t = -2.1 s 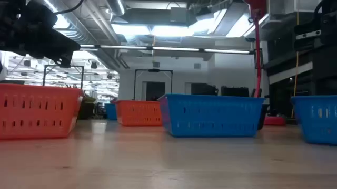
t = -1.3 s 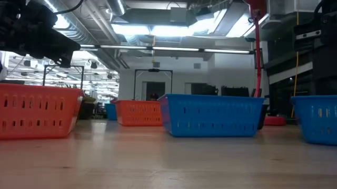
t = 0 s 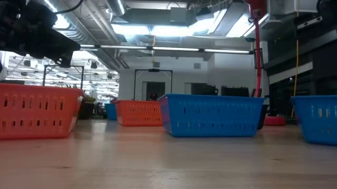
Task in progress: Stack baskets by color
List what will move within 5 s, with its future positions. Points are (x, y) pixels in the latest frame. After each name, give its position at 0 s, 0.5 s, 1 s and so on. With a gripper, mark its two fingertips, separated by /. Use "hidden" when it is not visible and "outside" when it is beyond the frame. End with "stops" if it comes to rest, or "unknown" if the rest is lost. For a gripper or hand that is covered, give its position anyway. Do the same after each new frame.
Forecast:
orange plastic basket: (143, 113) (143, 113) (143, 113) (143, 113) (143, 113) (143, 113) (143, 113) (147, 107) (190, 45) (203, 53) (211, 72)
robot's left gripper: (79, 46)/(79, 46) (79, 4)/(79, 4) (89, 22)/(89, 21) (120, 39)/(120, 39) (166, 56)/(166, 56) (163, 85)/(165, 83) (156, 110)/(158, 111) (159, 101)/(159, 101) (201, 34)/(201, 34) (214, 58)/(214, 58) (220, 73)/(220, 73)
robot's right gripper: outside outside outside outside (280, 6)/(274, 12) (289, 33)/(282, 40) (289, 39)/(282, 45) (290, 40)/(282, 47) (290, 43)/(282, 50) (290, 45)/(282, 51) (288, 47)/(281, 53)

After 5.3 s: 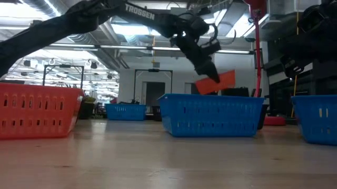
orange plastic basket: (215, 82) (214, 88) (212, 89) (211, 88) (211, 88) hidden hidden hidden hidden hidden hidden
robot's left gripper: (220, 81)/(220, 81) (220, 87)/(220, 87) (218, 87)/(219, 87) (216, 86)/(217, 87) (221, 82)/(222, 83) (218, 87)/(219, 88) (171, 52)/(172, 52) (116, 33)/(115, 31) (66, 76)/(64, 74) (178, 66)/(178, 63) (193, 89)/(195, 87)
robot's right gripper: (286, 47)/(279, 53) (286, 48)/(280, 54) (286, 48)/(280, 54) (287, 48)/(280, 54) (287, 48)/(280, 54) (287, 50)/(280, 56) (288, 54)/(281, 60) (289, 56)/(283, 62) (289, 55)/(282, 61) (285, 54)/(279, 61) (288, 57)/(282, 64)

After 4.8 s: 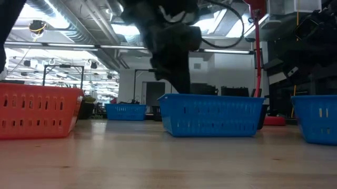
blue plastic basket: (211, 115) (211, 115) (205, 115) (183, 100) (149, 62) (141, 75) (127, 87) (126, 89) (127, 99) stops
robot's left gripper: (188, 95)/(190, 93) (189, 93)/(191, 91) (185, 121)/(187, 121) (164, 91)/(164, 91) (138, 51)/(138, 51) (135, 75)/(135, 75) (122, 87)/(122, 87) (124, 88)/(124, 88) (127, 94)/(127, 94) (129, 88)/(129, 88) (128, 84)/(128, 85)

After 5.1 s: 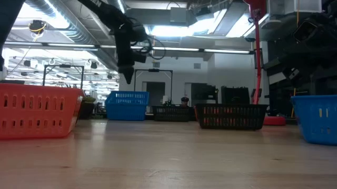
blue plastic basket: (127, 101) (127, 101) (127, 108) (126, 111) stops
robot's left gripper: (130, 82)/(130, 83) (134, 87)/(134, 88) (135, 91)/(135, 92) (125, 78)/(126, 78) (75, 68)/(74, 67) (85, 52)/(85, 52) (93, 48)/(92, 48) (92, 51)/(90, 51) (93, 63)/(91, 63) (91, 69)/(89, 68) (91, 69)/(91, 68)
robot's right gripper: (286, 58)/(280, 65) (286, 60)/(281, 66) (286, 60)/(280, 66) (285, 53)/(279, 60) (280, 36)/(274, 44) (248, 16)/(246, 22) (215, 23)/(216, 26) (218, 63)/(218, 67) (224, 98)/(223, 100) (232, 114)/(230, 113) (233, 125)/(233, 122)

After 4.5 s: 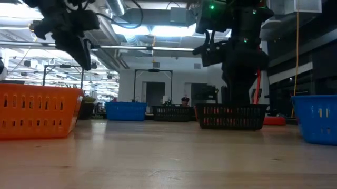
black plastic basket: (231, 117) (230, 117) (192, 78) (175, 80) (173, 103) (172, 112) stops
black plastic basket: hidden hidden hidden hidden hidden hidden hidden hidden hidden (143, 113) (154, 114)
robot's left gripper: (91, 69)/(89, 68) (91, 69)/(91, 68) (93, 61)/(92, 60) (93, 61)/(92, 60) (93, 61)/(92, 60) (93, 61)/(92, 60) (77, 74)/(78, 72) (5, 60)/(5, 60) outside (92, 83)/(92, 83) outside
robot's right gripper: (232, 114)/(230, 113) (233, 125)/(233, 122) (184, 76)/(184, 76) (174, 87)/(174, 87) (175, 97)/(175, 96) (174, 92)/(174, 91) (230, 69)/(229, 71) (257, 74)/(257, 76) (269, 73)/(269, 76) (260, 68)/(260, 72) (261, 68)/(260, 72)

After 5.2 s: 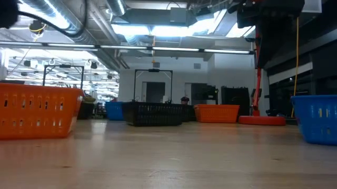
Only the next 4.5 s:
orange plastic basket: (35, 111) (130, 113) (179, 114) (215, 115) (223, 115) stops
blue plastic basket: (326, 120) (326, 120) (326, 120) (326, 120) (326, 120) (326, 120) (326, 120) (259, 102) (85, 113) (85, 113)
robot's left gripper: outside (41, 119)/(41, 119) (142, 102)/(142, 102) (145, 89)/(145, 89) (122, 73)/(122, 73) (109, 76)/(109, 76) (109, 76)/(109, 76) (114, 74)/(114, 74) (106, 70)/(106, 70) (91, 85)/(88, 81)
robot's right gripper: (261, 68)/(260, 72) (261, 68)/(259, 72) (263, 68)/(261, 72) (270, 68)/(269, 73) (309, 64)/(306, 69) outside outside outside/(327, 132) (265, 82)/(257, 84) (262, 94)/(256, 94)

